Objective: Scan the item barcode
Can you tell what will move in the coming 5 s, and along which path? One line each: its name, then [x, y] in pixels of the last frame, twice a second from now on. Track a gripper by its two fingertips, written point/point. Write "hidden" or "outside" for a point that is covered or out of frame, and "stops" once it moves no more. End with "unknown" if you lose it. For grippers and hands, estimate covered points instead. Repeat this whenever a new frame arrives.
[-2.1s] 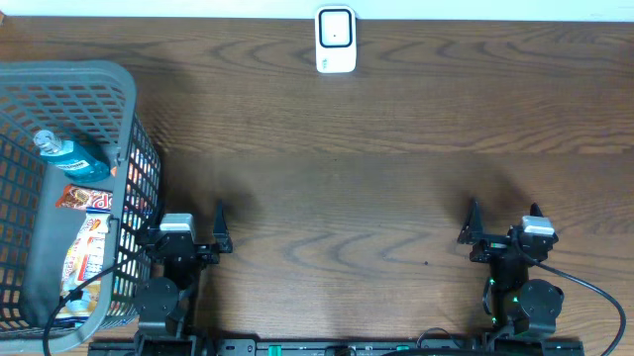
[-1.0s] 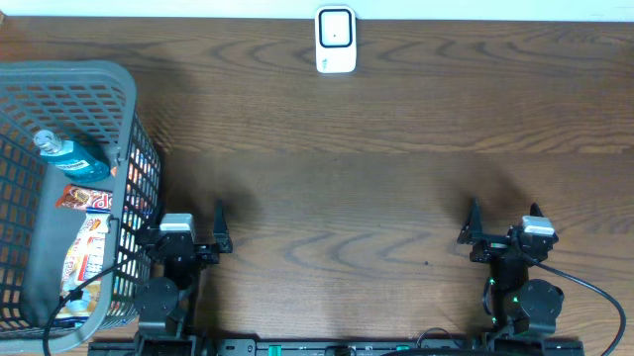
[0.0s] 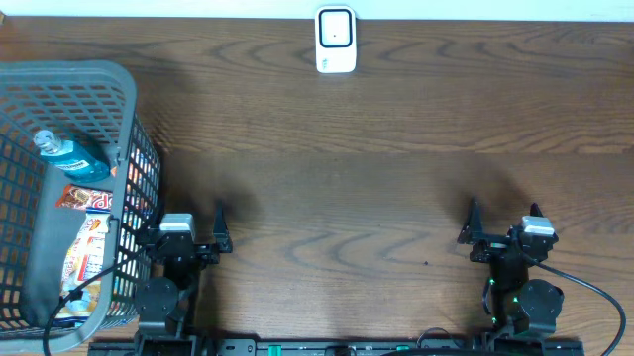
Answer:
robot's left gripper: [165, 202]/[219, 203] [165, 202]/[218, 203] [194, 199]/[245, 212] [212, 199]/[260, 221] [217, 170]/[264, 196] [247, 148]/[284, 174] [228, 112]/[265, 135] [57, 123]/[91, 77] [43, 160]/[53, 104] [12, 152]/[47, 106] [17, 155]/[62, 119]

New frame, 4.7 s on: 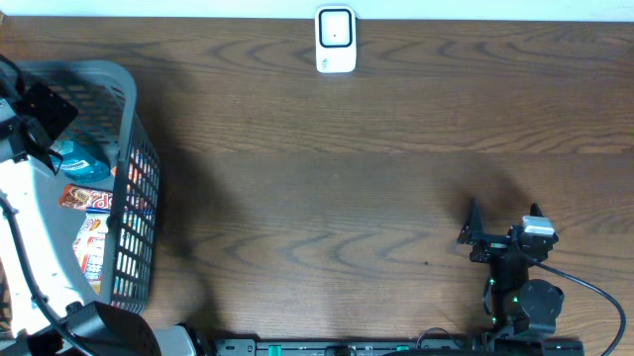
grey plastic basket: [67, 201] [67, 201] [67, 201] [67, 201] [67, 201] [70, 200] [73, 200] [78, 199] [84, 199] [90, 198] [93, 198]
blue mouthwash bottle: [75, 158] [75, 158] [75, 158] [80, 156] [80, 163] [84, 152] [89, 141] [118, 133] [185, 131] [253, 128] [309, 135]
yellow snack bag with blue edges: [97, 265] [97, 265] [97, 265] [97, 265] [97, 265] [101, 264] [105, 263] [110, 262] [114, 263] [118, 264] [120, 264]
red candy bar: [103, 201] [103, 201] [103, 201] [103, 201] [103, 201] [107, 200] [111, 198] [118, 198] [130, 199] [141, 199] [148, 200]
robot's left gripper: [6, 148]/[50, 108] [25, 159]/[70, 125] [29, 149]/[65, 122] [41, 143]/[57, 131] [37, 141]/[50, 132] [1, 125]/[16, 113] outside [88, 47]/[104, 36] [117, 12]/[134, 3] [232, 28]/[249, 26] [313, 85]/[327, 86]

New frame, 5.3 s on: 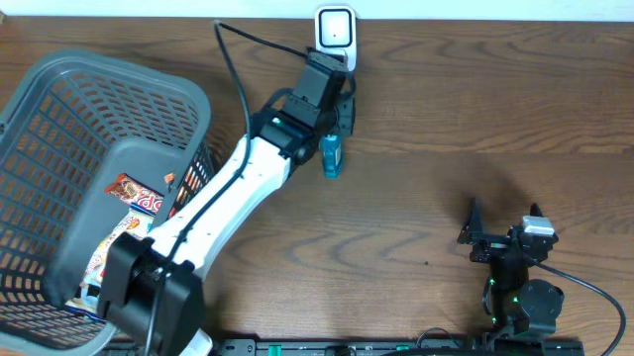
grey plastic basket: [93, 198] [93, 198] [93, 198] [93, 198] [93, 198] [92, 198] [88, 197] [84, 197] stops
blue mouthwash bottle: [332, 148] [341, 158] stops
red candy bar: [148, 200] [148, 200] [148, 200] [148, 200] [148, 200] [146, 199] [138, 198] [129, 196] [123, 195] stops
small orange packet: [180, 181] [180, 181] [180, 181] [180, 181] [180, 181] [178, 180] [168, 177] [157, 173] [149, 170] stops
robot's left gripper: [332, 102]/[346, 104] [342, 118]/[355, 120] [339, 125]/[353, 128] [325, 128]/[363, 136] [320, 107]/[369, 119] [263, 120]/[282, 123] [190, 110]/[203, 107] [177, 96]/[192, 93] [29, 130]/[94, 91] [4, 224]/[37, 171] [65, 250]/[112, 217]

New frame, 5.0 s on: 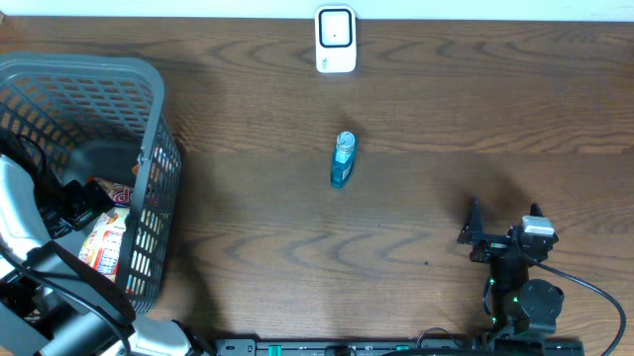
yellow snack bag with blue edges: [112, 260] [112, 260] [112, 260] [62, 215] [46, 104] [245, 97] [258, 87] [284, 146] [284, 157] [284, 167] [283, 175]
robot's left gripper: [65, 250]/[112, 217] [76, 264]/[122, 233] [105, 269]/[123, 254] [64, 222]/[67, 220] [21, 94]/[24, 92] [230, 100]/[233, 102] [251, 91]/[253, 89] [278, 142]/[280, 140] [277, 181]/[294, 164] [251, 160]/[290, 129] [103, 125]/[147, 72]

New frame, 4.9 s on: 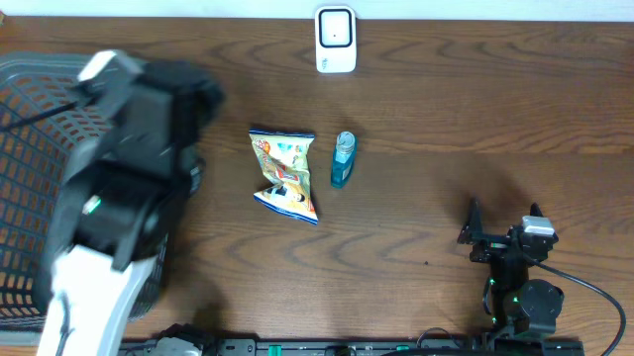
light teal packet: hidden [101, 282] [101, 282] hidden hidden hidden hidden hidden [78, 201] [191, 153] [324, 197]
robot's left gripper: [140, 119]/[185, 72] [15, 197]/[34, 131] [60, 247]/[65, 198] [86, 261]/[92, 223] [92, 279]/[96, 243] [88, 290]/[90, 254] [88, 285]/[88, 282] [89, 256]/[89, 253] [39, 154]/[39, 150] [196, 144]/[199, 143] [335, 201]/[339, 202]

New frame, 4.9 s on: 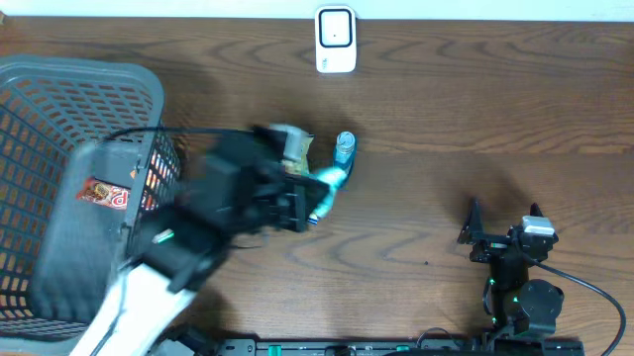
red candy bar: [120, 198] [120, 198] [120, 198] [120, 198] hidden [120, 198] [120, 198] [123, 193] [141, 171] [159, 148] [214, 131]
light teal packet: [323, 192] [329, 218] hidden [325, 222] stops
robot's left gripper: [324, 190]/[328, 191] [344, 218]/[348, 219] [322, 217]/[365, 224] [322, 194]/[373, 200] [154, 105]/[224, 90] [27, 172]/[63, 130] [88, 198]/[111, 168] [111, 214]/[136, 178] [126, 205]/[127, 203] [66, 147]/[67, 145] [231, 134]/[232, 134]

